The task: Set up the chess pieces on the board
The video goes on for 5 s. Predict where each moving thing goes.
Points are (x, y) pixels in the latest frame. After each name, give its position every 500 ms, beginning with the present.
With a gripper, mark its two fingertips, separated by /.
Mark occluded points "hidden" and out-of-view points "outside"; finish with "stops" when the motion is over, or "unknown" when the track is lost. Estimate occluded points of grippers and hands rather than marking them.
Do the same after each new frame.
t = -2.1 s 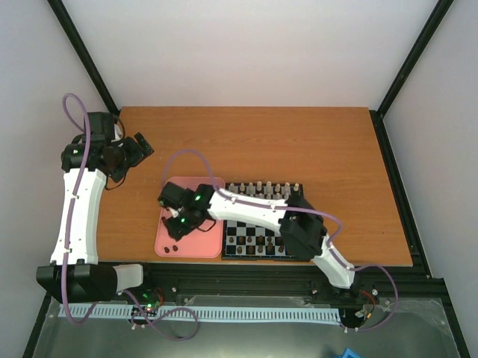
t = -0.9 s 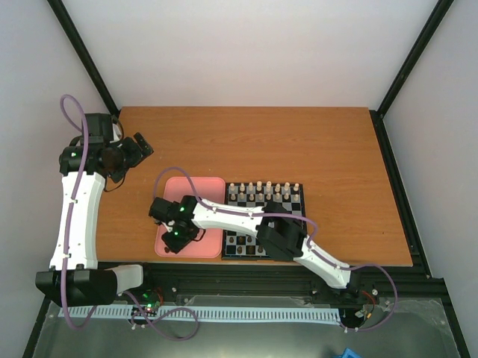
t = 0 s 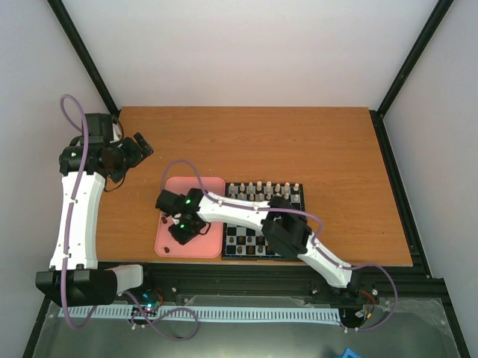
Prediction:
robot's right gripper: (183, 239)/(185, 238) (266, 211)/(268, 211) (286, 232)/(288, 232) (289, 236)/(291, 236) (287, 236)/(289, 237) (288, 238)/(289, 238) (287, 239)/(289, 239) (287, 240)/(295, 241) (281, 227)/(293, 229) (225, 212)/(241, 209) (163, 243)/(176, 233)

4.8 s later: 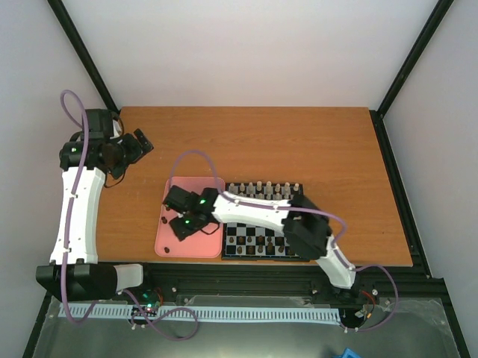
robot's right gripper: (176, 234)/(190, 226) (161, 249)/(173, 241) (162, 252)/(169, 246) (163, 254)/(169, 250) (167, 254)/(168, 253) (170, 252)/(176, 246) (151, 250)/(160, 242) (159, 254)/(166, 248) (162, 253)/(164, 250) (167, 247)/(168, 246) (245, 212)/(246, 211)

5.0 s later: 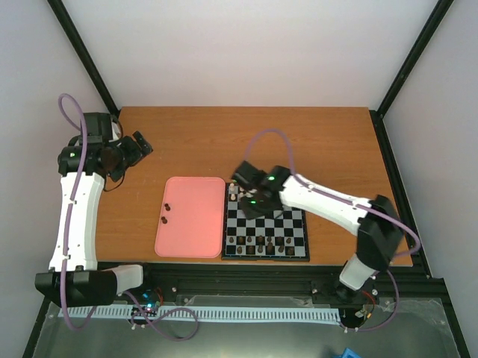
robot's right gripper: (251, 213)/(252, 212) (298, 233)/(300, 233) (297, 236)/(299, 236) (298, 239)/(299, 239) (296, 239)/(303, 239) (289, 215)/(305, 217) (209, 183)/(225, 181) (165, 205)/(179, 201) (161, 207)/(172, 203) (162, 208)/(170, 205) (166, 208)/(169, 207)

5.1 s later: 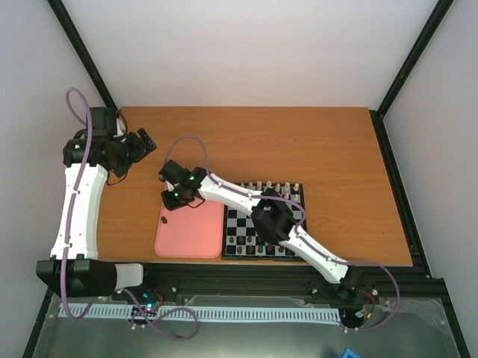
robot's right gripper: (166, 208)/(169, 207) (181, 199)/(183, 197) (266, 214)/(269, 213) (305, 242)/(308, 243) (302, 248)/(306, 249) (301, 248)/(305, 249) (300, 248)/(304, 249) (298, 248)/(304, 250) (299, 242)/(307, 245) (249, 203)/(267, 203) (164, 217)/(180, 208)

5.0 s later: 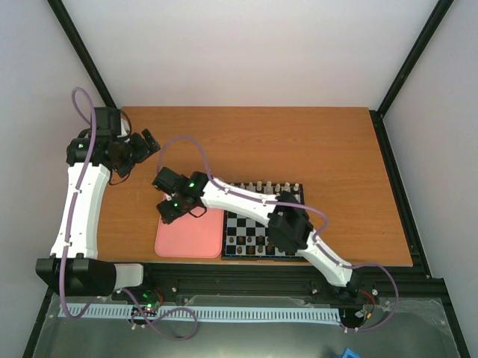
robot's right gripper: (164, 217)/(179, 208) (159, 225)/(171, 216) (157, 221)/(166, 216) (161, 221)/(165, 219) (169, 219)/(171, 218) (203, 222)/(206, 221) (223, 249)/(225, 247) (227, 249)/(229, 247) stops

